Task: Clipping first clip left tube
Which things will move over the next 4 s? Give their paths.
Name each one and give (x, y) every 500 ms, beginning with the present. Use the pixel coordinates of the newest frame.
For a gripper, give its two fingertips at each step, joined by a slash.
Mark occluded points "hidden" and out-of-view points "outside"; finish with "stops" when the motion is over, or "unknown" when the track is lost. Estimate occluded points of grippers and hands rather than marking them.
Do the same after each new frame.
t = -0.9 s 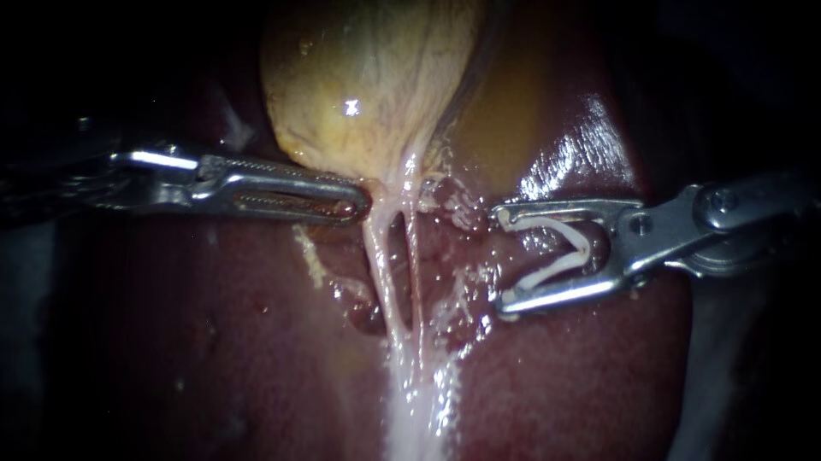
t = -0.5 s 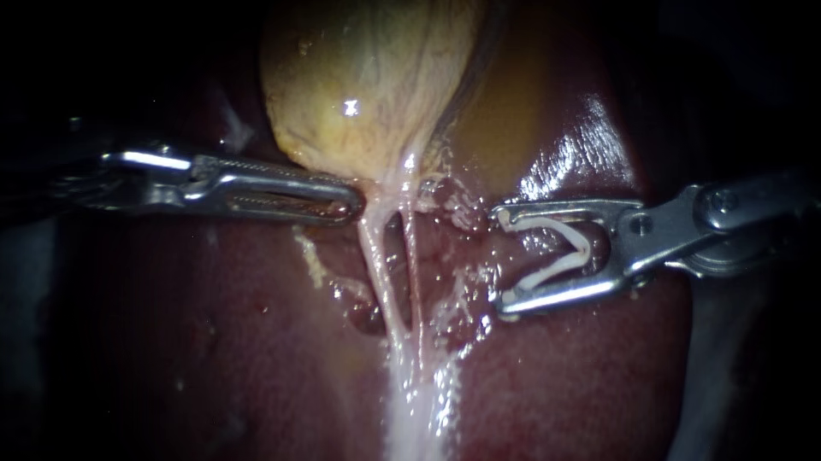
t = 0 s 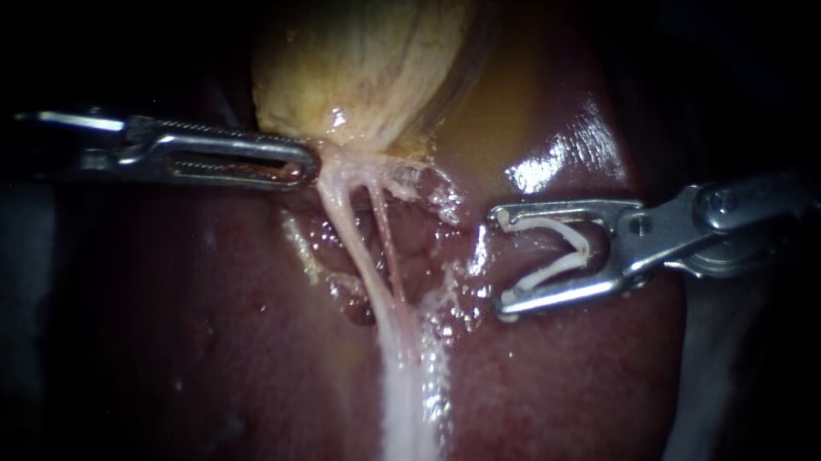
white surgical clip: (548, 256) (523, 261) (446, 266) (412, 266) (390, 271) (376, 295) (373, 323) (367, 332) (364, 328)
right gripper: (491, 214)/(495, 311) (468, 219)/(472, 316) (396, 225)/(394, 318) (364, 223)/(361, 315) (349, 227)/(343, 315) (337, 256)/(326, 341) (330, 288)/(327, 373) (323, 298)/(322, 380) (319, 328)/(317, 344)

